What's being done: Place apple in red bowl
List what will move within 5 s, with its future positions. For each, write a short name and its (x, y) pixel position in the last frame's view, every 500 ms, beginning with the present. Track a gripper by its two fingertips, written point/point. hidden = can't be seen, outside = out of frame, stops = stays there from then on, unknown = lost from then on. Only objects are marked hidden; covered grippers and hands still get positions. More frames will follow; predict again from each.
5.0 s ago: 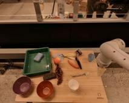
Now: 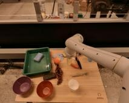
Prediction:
robot's right gripper: (69, 64)/(63, 52) (67, 63)/(62, 52) (66, 63)/(60, 52) (64, 63)/(58, 52) (63, 63)/(57, 53) (62, 63)/(55, 53) (61, 63)/(53, 54) (61, 63)/(53, 55) (60, 64)/(52, 55) (58, 61)/(53, 56) (58, 60)/(55, 56)

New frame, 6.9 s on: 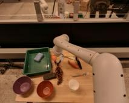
orange-red apple: (55, 58) (57, 61) hidden hidden hidden (57, 60) (58, 60) (57, 60) (57, 60) (56, 62) (52, 65)
robot's right gripper: (58, 61)/(52, 53) (57, 59)/(55, 56) (56, 59)/(55, 57) (59, 66)/(54, 58) (60, 66)/(54, 55) (62, 64)/(57, 53) (62, 63)/(57, 52) (61, 63)/(56, 53) (59, 62)/(56, 56) (58, 62)/(56, 57) (54, 66)/(51, 61)

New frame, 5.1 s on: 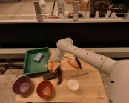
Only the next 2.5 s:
orange-red apple: (51, 66) (43, 71) (41, 78) (44, 82) (47, 85) (47, 89)
robot's right gripper: (53, 66)/(50, 62) (45, 70)/(43, 66) (42, 78)/(40, 74) (48, 85)/(41, 76) (53, 86)/(41, 76) (53, 85)/(42, 75)

